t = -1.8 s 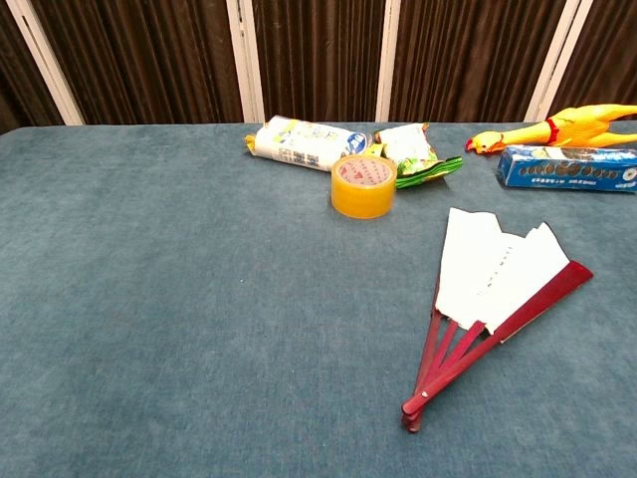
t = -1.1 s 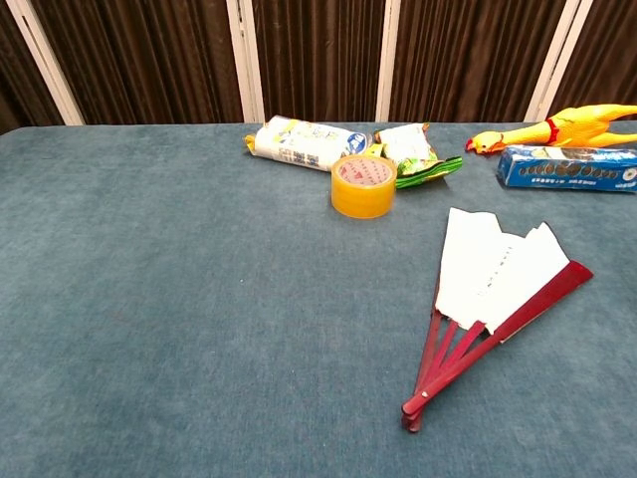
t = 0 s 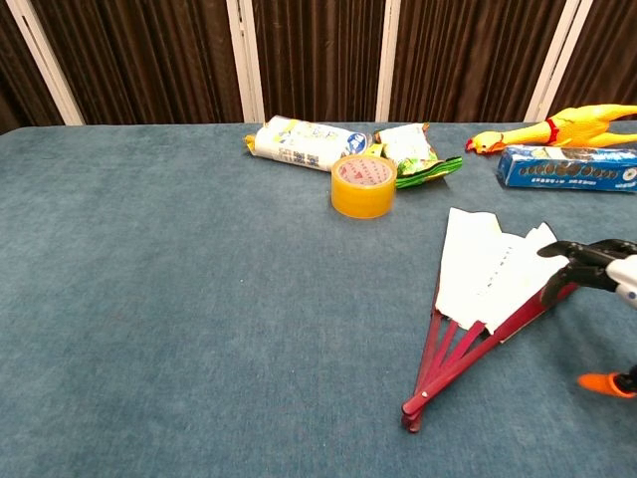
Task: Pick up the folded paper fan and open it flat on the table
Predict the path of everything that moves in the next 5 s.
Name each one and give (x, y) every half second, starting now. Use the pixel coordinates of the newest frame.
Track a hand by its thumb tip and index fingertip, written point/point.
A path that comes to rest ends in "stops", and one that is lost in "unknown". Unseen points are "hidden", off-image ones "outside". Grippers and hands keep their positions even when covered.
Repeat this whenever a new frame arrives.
paper folding fan with red ribs: (489, 297) (489, 297) (489, 297) (484, 292) (481, 286) (481, 281) (484, 277) (494, 260) (510, 203) (483, 129) (376, 82)
right robot hand: (579, 380)/(545, 304) (533, 349)/(512, 292) (517, 338)/(502, 295) (508, 330)/(500, 298) (501, 322)/(498, 299) (498, 322)/(496, 303) (498, 320)/(500, 303) (504, 282)/(512, 265) (499, 189)/(511, 167) (452, 96)/(465, 69) (337, 42)/(351, 16)

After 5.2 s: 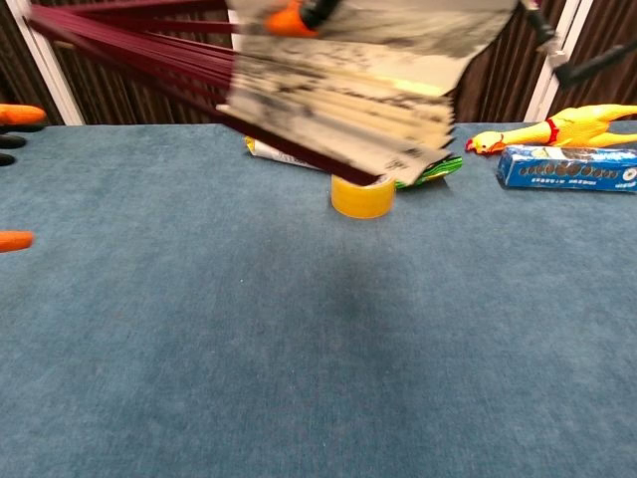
paper folding fan with red ribs: (311, 68) (199, 80) (187, 79) (210, 79) (223, 81) (246, 76) (268, 68) (276, 65) (263, 70) (283, 72) (294, 66)
left robot hand: (32, 238)/(44, 115) (102, 251)/(108, 145) (159, 255)/(170, 163) (174, 224)/(181, 142) (194, 220)/(194, 140) (220, 202)/(211, 129) (249, 206)/(237, 133) (277, 204)/(260, 132) (303, 201)/(278, 138) (287, 181)/(249, 166) (243, 163)/(200, 145)
right robot hand: (267, 24)/(281, 0) (120, 16)/(139, 0) (101, 12)/(121, 0) (130, 13)/(148, 0) (147, 16)/(164, 0) (175, 12)/(192, 0) (200, 5)/(217, 0) (209, 1)/(226, 0) (192, 7)/(210, 0) (204, 0)/(226, 0) outside

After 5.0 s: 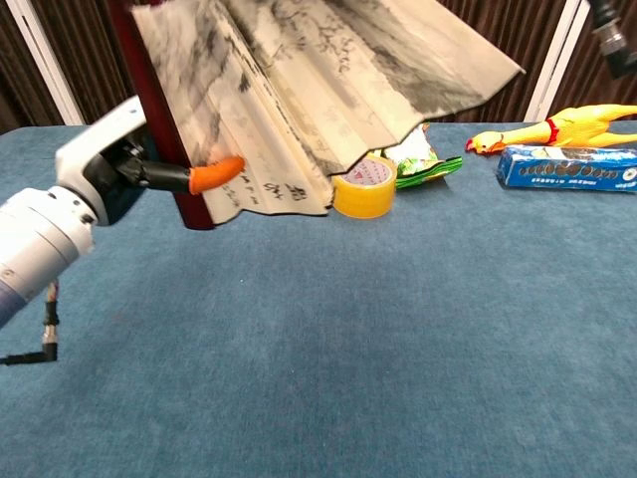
paper folding fan with red ribs: (294, 66) (294, 55) (282, 53) (314, 53) (358, 70) (386, 107) (396, 142) (438, 192) (441, 192) (443, 180) (452, 182)
left robot hand: (243, 163)/(200, 145) (203, 138)/(160, 119) (174, 138)/(138, 109) (163, 121)/(131, 99) (164, 130)/(136, 113) (163, 147)/(140, 132) (164, 162)/(143, 149) (167, 175)/(190, 91) (162, 172)/(178, 47) (93, 157)/(91, 46) outside
right robot hand: outside outside outside outside (530, 9)/(538, 0) (543, 74)/(571, 60) (538, 127)/(563, 116) (576, 185)/(579, 170) (582, 183)/(584, 167) (595, 159)/(598, 144) (607, 157)/(600, 144)

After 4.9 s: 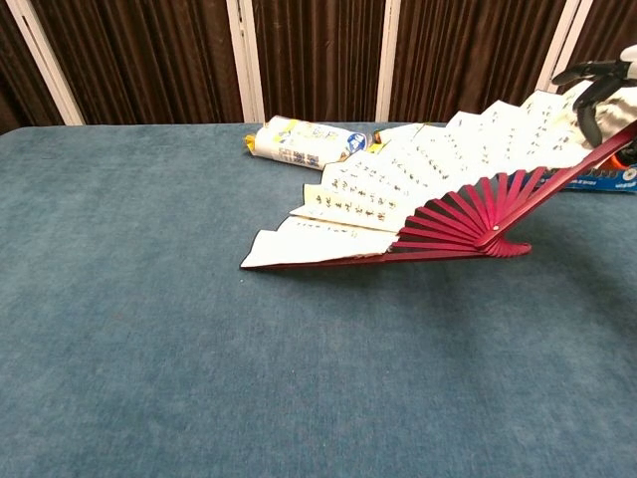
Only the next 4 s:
paper folding fan with red ribs: (449, 183) (464, 177) (481, 182) (496, 174) (525, 202) (546, 230) (538, 269) (535, 279) (535, 279)
right robot hand: (604, 158)/(596, 145) (617, 153)/(613, 137) (635, 151)/(629, 135) outside outside outside outside outside outside

